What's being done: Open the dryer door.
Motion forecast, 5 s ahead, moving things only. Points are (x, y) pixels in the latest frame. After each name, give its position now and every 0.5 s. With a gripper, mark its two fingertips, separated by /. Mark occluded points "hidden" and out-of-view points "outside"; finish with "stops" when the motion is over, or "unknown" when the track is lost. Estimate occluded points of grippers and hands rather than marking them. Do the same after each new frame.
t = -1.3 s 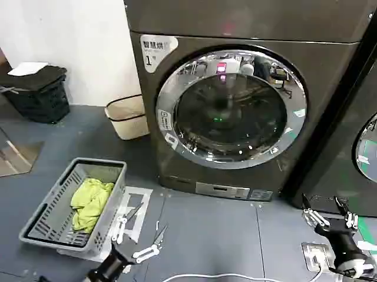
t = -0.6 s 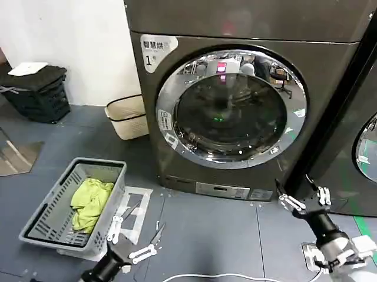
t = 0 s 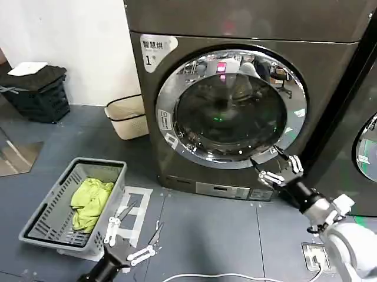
round chrome-rimmed glass dryer door: (231, 109) (231, 109) (231, 109) (231, 109) (231, 109) (231, 109) (231, 110) (230, 112) (230, 115) (231, 123) (231, 132)
robot's left gripper: (140, 209)/(164, 230) (138, 209)/(163, 230) (138, 209)/(162, 229) (138, 209)/(162, 229) (136, 207)/(161, 228) (134, 206)/(159, 226) (130, 206)/(156, 225) (126, 205)/(152, 224) (115, 200)/(141, 217) (101, 192)/(128, 208) (96, 182)/(123, 197)
robot's right gripper: (241, 157)/(262, 146) (216, 149)/(234, 135) (197, 143)/(214, 128) (179, 137)/(196, 122) (165, 135)/(182, 120) (151, 135)/(167, 120) (143, 134)/(159, 119) (139, 139)/(154, 123) (137, 159)/(149, 139) (146, 185)/(152, 160) (167, 215)/(162, 184)

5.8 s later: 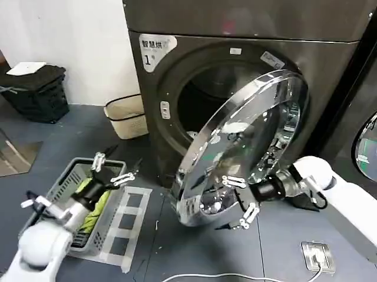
round chrome-rimmed glass dryer door: (240, 147) (245, 153) (263, 160) (299, 172) (334, 184) (361, 177) (369, 160) stops
robot's left gripper: (117, 149)/(140, 165) (149, 139)/(166, 157) (207, 152)/(220, 176) (246, 165)/(259, 193) (282, 163)/(296, 191) (325, 152)/(339, 182) (341, 154)/(353, 182) (339, 155)/(351, 183) (349, 164)/(369, 195) (241, 177)/(258, 202) (158, 183)/(176, 198)
robot's right gripper: (215, 238)/(202, 203) (254, 241)/(244, 204) (312, 238)/(315, 201) outside outside outside stops

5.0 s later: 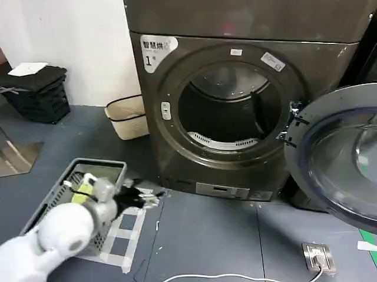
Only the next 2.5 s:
robot's left gripper: (158, 183)/(176, 198) (100, 186)/(123, 190) (71, 210)/(95, 206) (47, 213)/(71, 203) (43, 213)/(67, 201) (42, 214)/(66, 202)

